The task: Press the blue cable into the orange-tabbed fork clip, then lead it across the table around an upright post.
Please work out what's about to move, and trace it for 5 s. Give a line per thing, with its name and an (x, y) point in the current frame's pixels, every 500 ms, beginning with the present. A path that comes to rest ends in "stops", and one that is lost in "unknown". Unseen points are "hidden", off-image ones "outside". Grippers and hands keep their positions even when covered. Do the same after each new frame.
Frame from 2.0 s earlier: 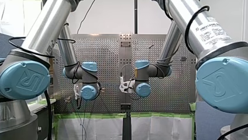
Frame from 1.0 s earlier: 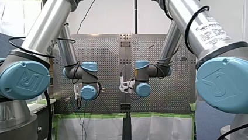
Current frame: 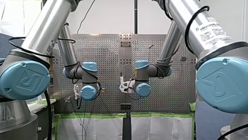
blue cable: (88, 108) (88, 108) (88, 109) (88, 110) (88, 111) (87, 110) (87, 107) (86, 108) (86, 109) (86, 111) (86, 113)
robot's left gripper: (97, 85) (97, 85) (97, 92) (96, 93) (96, 93) (96, 94) (95, 88) (92, 86) (89, 90) (93, 98) (92, 97)
robot's right gripper: (133, 82) (133, 82) (133, 82) (133, 82) (134, 91) (135, 91) (132, 77) (130, 80) (128, 86) (128, 92) (128, 98)

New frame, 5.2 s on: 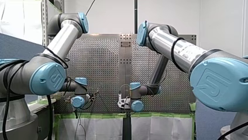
robot's left gripper: (92, 97) (89, 96) (89, 95) (89, 94) (89, 93) (88, 93) (87, 93) (86, 96) (87, 99) (86, 100) (88, 97)
robot's right gripper: (128, 100) (129, 100) (129, 99) (131, 98) (133, 96) (135, 95) stops

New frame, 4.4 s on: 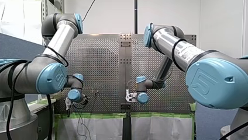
robot's left gripper: (86, 101) (88, 96) (89, 96) (90, 96) (90, 96) (93, 96) (95, 95) (94, 93) (95, 93) (99, 91) (101, 91)

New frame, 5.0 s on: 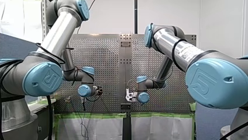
robot's left gripper: (101, 91) (102, 91) (105, 93) (106, 91) (106, 94) (105, 93) (105, 93) (105, 93) (105, 93) (107, 92) (107, 94)

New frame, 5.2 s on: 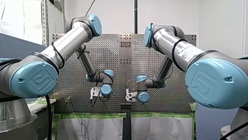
blue cable: (88, 110) (88, 110) (88, 110) (90, 108) (91, 106) (93, 103) (93, 102) (94, 100) (95, 98) (96, 96) (96, 95)
robot's left gripper: (106, 94) (105, 94) (106, 94) (109, 91) (112, 80) (114, 73) (115, 72) (118, 68) (121, 61) (123, 54) (124, 52)
robot's right gripper: (136, 95) (136, 95) (136, 95) (135, 88) (134, 80) (133, 70) (134, 59) (135, 50) (137, 46) (140, 41) (144, 37)

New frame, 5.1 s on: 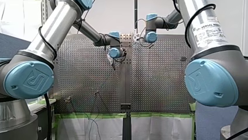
blue cable: (96, 95) (97, 95) (97, 93) (98, 92) (99, 91) (99, 91) (100, 91) (101, 90) (101, 90) (102, 89) (103, 88)
robot's left gripper: (124, 52) (126, 49) (130, 48) (132, 45) (133, 45) (134, 44) (136, 50) (136, 50) (135, 49) (135, 52) (134, 53)
robot's right gripper: (144, 37) (147, 37) (150, 37) (153, 37) (156, 37) (159, 37) (163, 37) (164, 40) (165, 46) (166, 56) (168, 59)

